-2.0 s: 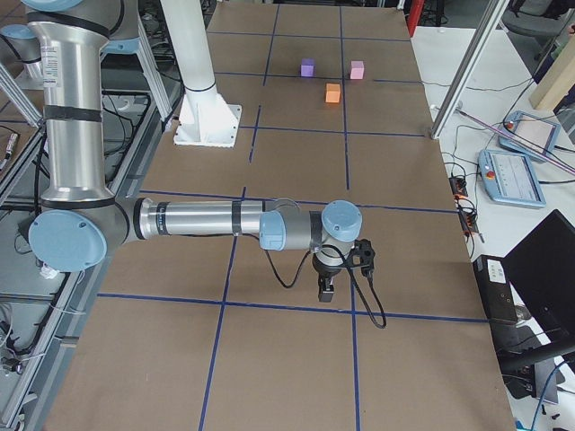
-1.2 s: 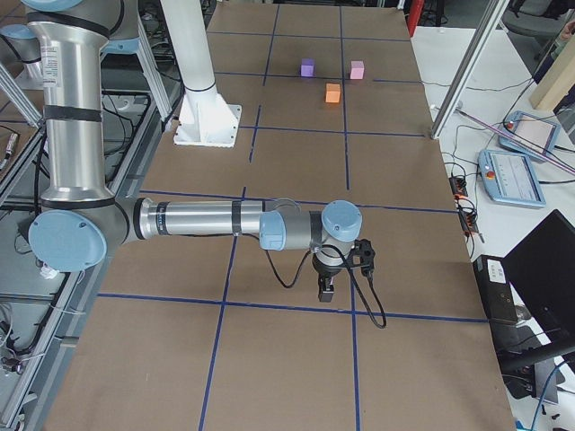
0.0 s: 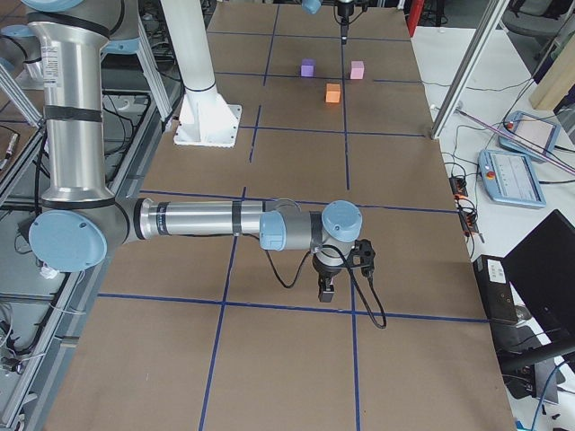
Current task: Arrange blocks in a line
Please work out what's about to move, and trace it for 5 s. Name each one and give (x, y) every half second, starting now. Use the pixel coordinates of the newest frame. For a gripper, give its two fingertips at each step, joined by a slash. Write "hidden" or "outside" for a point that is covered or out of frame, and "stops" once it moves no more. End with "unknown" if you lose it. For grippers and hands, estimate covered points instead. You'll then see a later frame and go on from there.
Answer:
orange block: (332, 93) (332, 93) (332, 93) (332, 93) (332, 93) (332, 93) (332, 93) (333, 90) (337, 76) (338, 64) (334, 53)
robot's left gripper: (339, 40)/(338, 47) (334, 69)/(332, 79) (330, 79)/(330, 90) (328, 84)/(329, 94) (325, 89)/(326, 99) (325, 91)/(326, 101) (326, 92)/(327, 102) (328, 92)/(330, 100) (332, 82)/(333, 88) (335, 60)/(335, 65) (330, 53)/(329, 59)

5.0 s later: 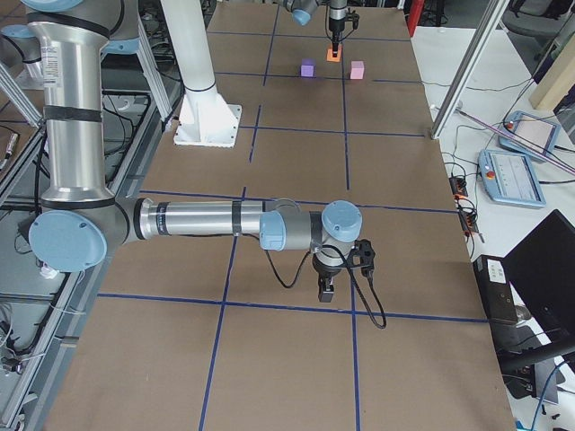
orange block: (334, 53) (336, 60) (337, 65) (336, 67) stops
robot's left gripper: (330, 53)/(329, 59) (331, 60)/(331, 65) (332, 65)/(332, 70) (331, 67)/(331, 72) (331, 67)/(331, 73) (330, 68)/(331, 73) (330, 69)/(331, 74) (330, 69)/(330, 74) (329, 66)/(330, 74) (330, 64)/(330, 72) (331, 57)/(331, 65)

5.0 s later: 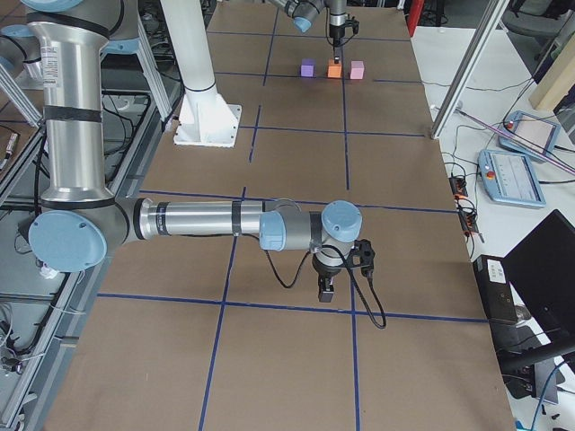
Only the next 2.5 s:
robot's left gripper: (331, 57)/(331, 65) (333, 31)/(334, 38) (340, 6)/(339, 13) outside outside outside

